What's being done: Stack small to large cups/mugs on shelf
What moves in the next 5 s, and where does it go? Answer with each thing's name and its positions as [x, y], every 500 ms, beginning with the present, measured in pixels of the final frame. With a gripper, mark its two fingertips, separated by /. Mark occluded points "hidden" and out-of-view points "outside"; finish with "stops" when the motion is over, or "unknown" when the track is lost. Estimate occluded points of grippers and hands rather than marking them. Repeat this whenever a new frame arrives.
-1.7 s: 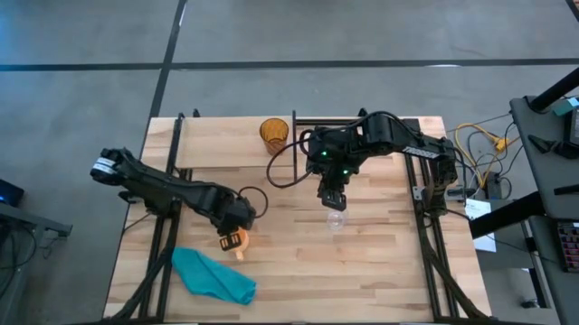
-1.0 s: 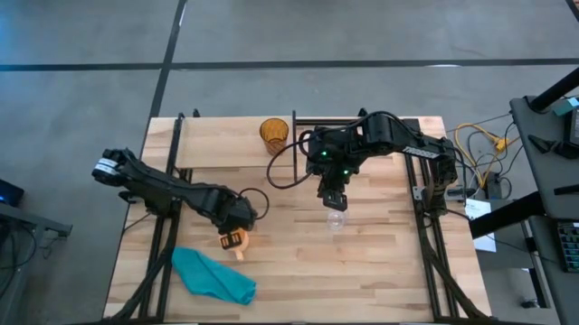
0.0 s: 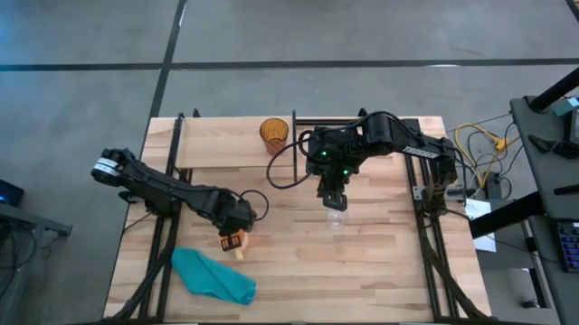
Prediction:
orange mug: [235, 241] [231, 232] [229, 213] [232, 168] [236, 151] [241, 143] [242, 135] [240, 137] stops
robot's left gripper: [233, 225]/[234, 229] [230, 226]/[230, 226] [227, 200]/[227, 200] [227, 147]/[227, 147] [230, 136]/[230, 136] [241, 123]/[241, 123] [239, 119]/[239, 119] [235, 121]/[235, 121] [235, 122]/[235, 122] [233, 126]/[233, 126] [232, 120]/[232, 120]

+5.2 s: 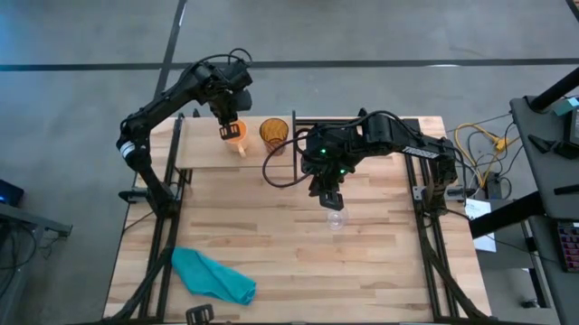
robot's left gripper: [232, 120]/[232, 120] [232, 122]/[232, 122] [234, 123]/[235, 126] [232, 118]/[233, 123] [222, 120]/[223, 125] [206, 120]/[208, 125] [209, 121]/[211, 126] stops
robot's right gripper: [310, 196]/[310, 191] [310, 196]/[310, 191] [310, 196]/[310, 191] [310, 196]/[310, 191] [321, 199]/[321, 194] [337, 210]/[338, 206] [352, 215]/[354, 211] [338, 217]/[340, 213] [336, 227]/[337, 223] stops

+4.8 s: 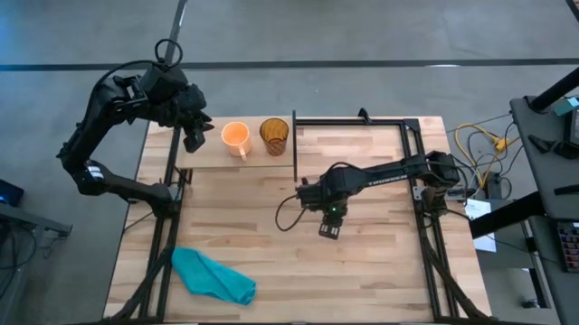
clear plastic cup: hidden hidden hidden hidden [322, 209] [293, 197] [265, 184] [253, 179] [251, 181] stops
robot's left gripper: [212, 121]/[214, 126] [212, 121]/[214, 126] [212, 121]/[214, 126] [212, 121]/[214, 126] [215, 125]/[216, 131] [219, 133]/[220, 138] [231, 131]/[231, 136] [244, 148]/[242, 153] [245, 155]/[243, 160] [251, 159]/[248, 164] [251, 165]/[248, 170]
robot's right gripper: [332, 224]/[333, 220] [332, 225]/[333, 221] [334, 226]/[335, 222] [332, 224]/[332, 223] [322, 218]/[322, 218] [300, 186]/[300, 186] [280, 188]/[280, 188] [273, 190]/[273, 190] [272, 189]/[272, 189] [269, 194]/[269, 194] [269, 192]/[269, 192]

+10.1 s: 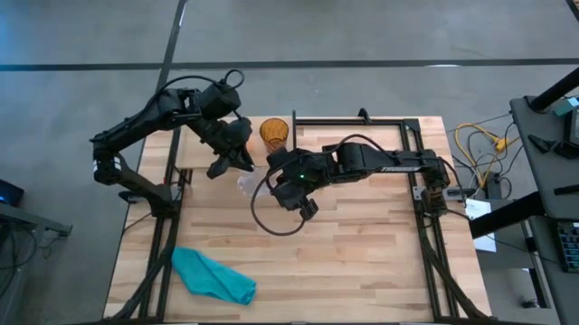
clear plastic cup: [252, 182] [252, 182] [252, 181] [247, 173] [243, 165] [234, 152] [212, 129] [212, 129] [201, 131] [195, 132] [201, 132]
robot's left gripper: [253, 168]/[253, 170] [253, 169]/[253, 169] [253, 168]/[253, 168] [253, 166]/[253, 166] [249, 163]/[249, 163] [232, 139]/[232, 139] [196, 119]/[197, 119] [204, 128]/[204, 128] [194, 132]/[194, 132] [189, 132]/[189, 132] [198, 135]/[198, 135]
robot's right gripper: [271, 192]/[271, 192] [272, 192]/[272, 192] [271, 186]/[271, 186] [271, 185]/[269, 179] [279, 177]/[277, 169] [287, 169]/[286, 161] stops

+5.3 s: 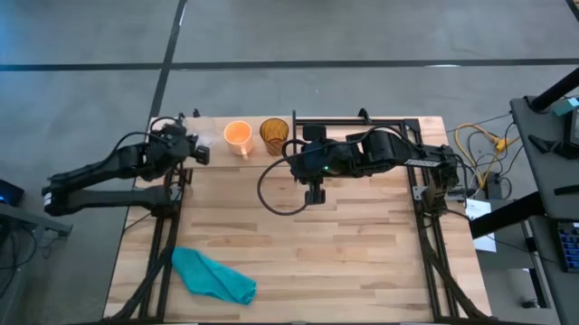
clear plastic cup: [204, 133] [207, 135] [210, 137] stops
robot's left gripper: [199, 137]/[199, 137] [203, 142]/[203, 143] [205, 147]/[206, 148] [205, 146]/[209, 148] [193, 128]/[196, 131] [147, 120]/[148, 123] [143, 130]/[145, 134] [146, 139]/[148, 143] [159, 143]/[162, 146] [158, 142]/[161, 145] [178, 146]/[180, 149]
robot's right gripper: [291, 169]/[291, 162] [291, 169]/[291, 162] [291, 169]/[291, 162] [291, 169]/[291, 163] [304, 171]/[304, 165] [313, 162]/[314, 156] [330, 154]/[331, 148] [331, 166]/[332, 160] [348, 180]/[347, 174] [370, 178]/[369, 173] [372, 184]/[371, 179]

